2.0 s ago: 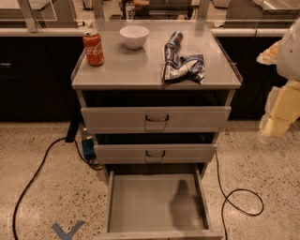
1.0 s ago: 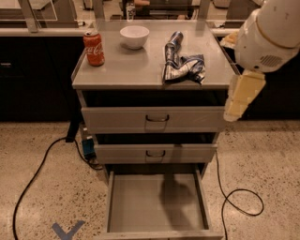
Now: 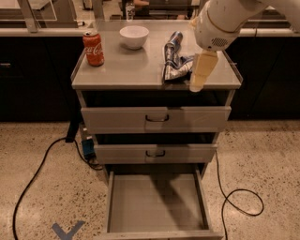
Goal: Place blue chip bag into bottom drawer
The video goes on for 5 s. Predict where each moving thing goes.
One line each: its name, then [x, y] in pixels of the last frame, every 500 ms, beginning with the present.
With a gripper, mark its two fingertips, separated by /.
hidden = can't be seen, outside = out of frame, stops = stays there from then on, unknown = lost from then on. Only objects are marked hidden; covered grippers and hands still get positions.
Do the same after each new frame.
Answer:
blue chip bag: [183, 67] [183, 67] [183, 67] [183, 67] [183, 67] [183, 67] [183, 67] [184, 67] [185, 68] [185, 70] [178, 75]
robot gripper: [195, 90]/[191, 23] [191, 84]/[188, 21] [189, 84]/[187, 27] [187, 87]/[187, 35] [185, 88]/[186, 41] [183, 88]/[184, 45] [181, 87]/[183, 48] [179, 79]/[180, 57] [177, 70]/[176, 67] [176, 67]/[176, 63] [172, 69]/[171, 63]

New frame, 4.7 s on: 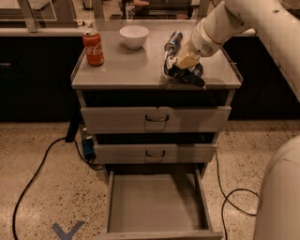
blue chip bag: [184, 70] [175, 78] [171, 88] [170, 99] [168, 110] [166, 124] [164, 139] [166, 161] [166, 171] [166, 182] [166, 193]
robot gripper: [176, 66]/[175, 61] [169, 70]/[169, 64] [167, 79]/[166, 72] [166, 89]/[165, 82] [165, 99]/[164, 92] [163, 115]/[162, 108] [162, 131]/[160, 124] [163, 153]/[162, 147] [163, 165]/[162, 158] [163, 176]/[162, 170] [163, 187]/[162, 181]

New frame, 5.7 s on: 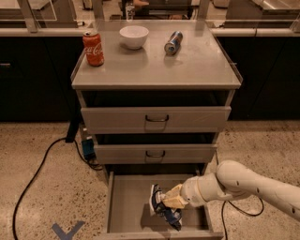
blue chip bag: [165, 207] [163, 205] [160, 201] [157, 198] [156, 201] [156, 203] [156, 205] [156, 207] stops
robot gripper: [163, 202]/[162, 197] [161, 200]/[160, 195] [158, 196]/[158, 191] [156, 193]/[156, 189] [156, 195]/[156, 192] [156, 197]/[156, 193] [155, 200]/[155, 196] stops

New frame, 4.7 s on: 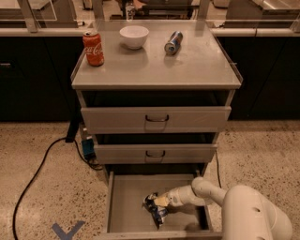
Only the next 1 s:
robot gripper: [155, 202]/[155, 199] [154, 203]/[154, 198] [150, 209]/[154, 195]

